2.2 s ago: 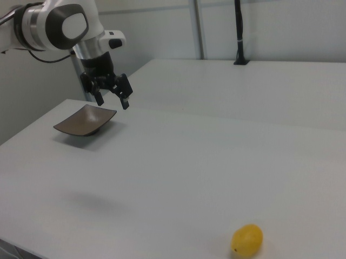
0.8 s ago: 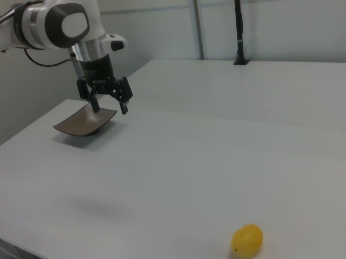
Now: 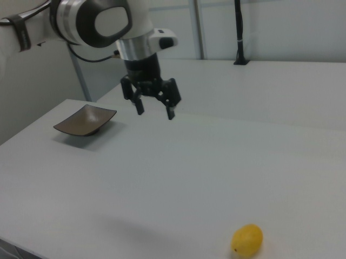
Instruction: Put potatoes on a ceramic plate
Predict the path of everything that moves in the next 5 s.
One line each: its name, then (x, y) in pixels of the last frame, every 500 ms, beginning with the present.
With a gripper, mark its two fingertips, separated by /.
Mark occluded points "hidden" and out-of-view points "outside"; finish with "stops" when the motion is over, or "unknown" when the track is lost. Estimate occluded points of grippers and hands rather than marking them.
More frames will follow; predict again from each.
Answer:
yellow potato: (247, 241) (247, 241) (247, 241) (247, 241) (247, 241) (237, 222) (226, 200) (215, 179) (172, 143) (125, 108) (106, 98)
gripper: (172, 118)/(145, 114) (226, 137)/(196, 132) (253, 180)/(222, 173) (262, 217)/(231, 208) (268, 237)/(236, 230) (265, 248)/(242, 242) (265, 247)/(242, 242) (237, 194)/(215, 192) (186, 141)/(165, 139) (137, 111)/(120, 109) (114, 100)/(100, 97)

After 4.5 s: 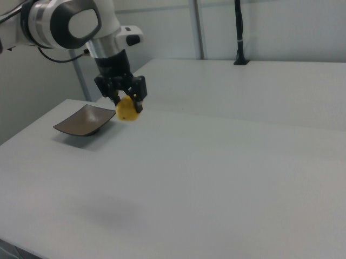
yellow potato: (127, 108) (108, 99) (97, 97) (93, 101) (89, 108) (85, 116) (82, 121) (84, 121) stops
gripper: (141, 112)/(123, 110) (115, 101)/(100, 98) (99, 98)/(88, 92) (101, 97)/(89, 91) (94, 113)/(83, 106) (92, 119)/(80, 113) (94, 120)/(77, 110) (93, 113)/(76, 104) (99, 103)/(83, 94) (95, 99)/(80, 91) (108, 113)/(92, 106)

